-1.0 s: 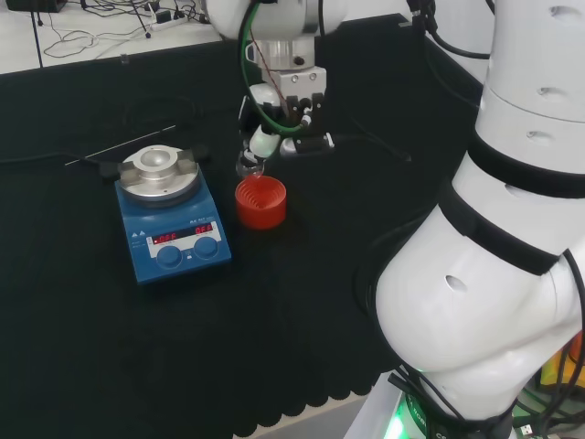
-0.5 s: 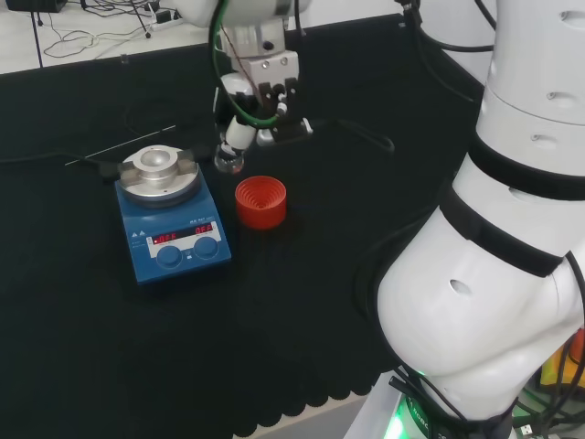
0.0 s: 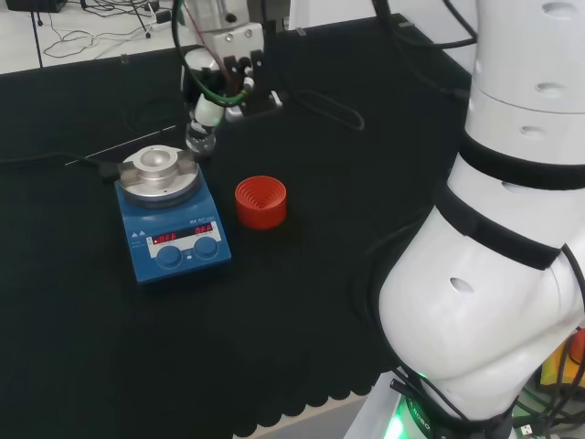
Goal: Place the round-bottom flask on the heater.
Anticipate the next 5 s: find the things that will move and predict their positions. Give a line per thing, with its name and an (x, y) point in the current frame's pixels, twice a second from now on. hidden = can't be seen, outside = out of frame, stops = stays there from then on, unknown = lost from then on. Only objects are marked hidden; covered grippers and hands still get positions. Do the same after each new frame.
round-bottom glass flask with white neck: (203, 132) (168, 125) (153, 139) (156, 145) (153, 141) (153, 136) (154, 136) (154, 137) (154, 139) (155, 146) (152, 145)
robot's hand: (194, 125) (159, 118) (135, 135) (142, 138) (140, 135) (140, 130) (148, 138) (150, 138) (144, 131) (142, 136) (137, 139)

